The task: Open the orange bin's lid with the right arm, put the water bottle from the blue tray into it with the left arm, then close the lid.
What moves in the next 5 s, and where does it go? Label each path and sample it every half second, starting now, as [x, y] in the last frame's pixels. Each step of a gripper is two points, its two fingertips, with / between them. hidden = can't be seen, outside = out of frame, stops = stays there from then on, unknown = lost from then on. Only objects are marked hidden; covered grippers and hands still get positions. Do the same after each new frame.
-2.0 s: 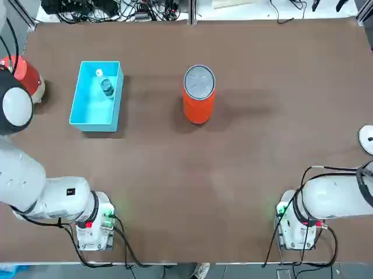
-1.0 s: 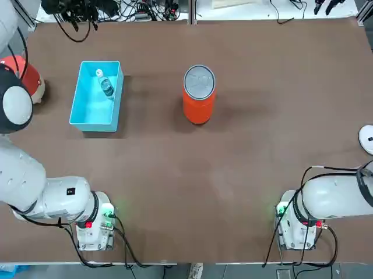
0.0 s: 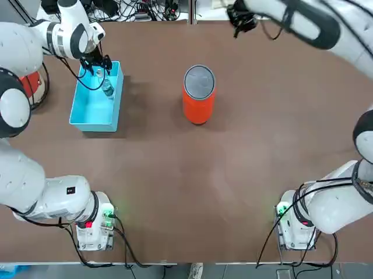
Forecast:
clear water bottle: [105, 84] [104, 84] [103, 83] [96, 71] [95, 52] [103, 38] [114, 30] [153, 49] [178, 58] [190, 63] [192, 69]
round grey bin lid: [199, 82] [199, 82] [199, 82] [199, 82] [199, 82] [201, 80] [204, 76] stops
left gripper: [92, 74]/[109, 73] [93, 74]/[106, 73] [94, 74]/[103, 73] [88, 61]/[95, 60] [84, 40]/[92, 38] [90, 23]/[98, 21] [100, 13]/[109, 10] [142, 32]/[152, 30] [168, 42]/[177, 40] [181, 48]/[190, 45] [185, 55]/[193, 52]
right gripper: [234, 37]/[237, 38] [217, 53]/[220, 53] [200, 68]/[203, 69] [193, 77]/[195, 77] [193, 77]/[195, 78] [198, 68]/[200, 69] [216, 45]/[217, 45] [249, 23]/[251, 23] [250, 24]/[252, 24] [250, 25]/[252, 25] [247, 27]/[249, 27]

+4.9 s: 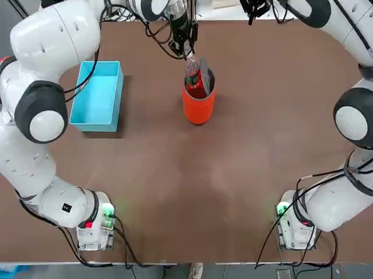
round grey bin lid: [205, 76] [205, 76] [205, 76] [204, 76] [203, 77] [200, 81] stops
left gripper: [185, 55]/[193, 52] outside outside outside [79, 22]/[99, 20] stops
right gripper: [249, 25]/[251, 25] [238, 37]/[240, 37] [227, 49]/[228, 49] [214, 61]/[216, 61] [201, 74]/[203, 74] [195, 79]/[198, 79] [192, 82]/[195, 82] [192, 83]/[194, 83] [192, 83]/[194, 83] [225, 49]/[227, 49] [268, 21]/[271, 21]

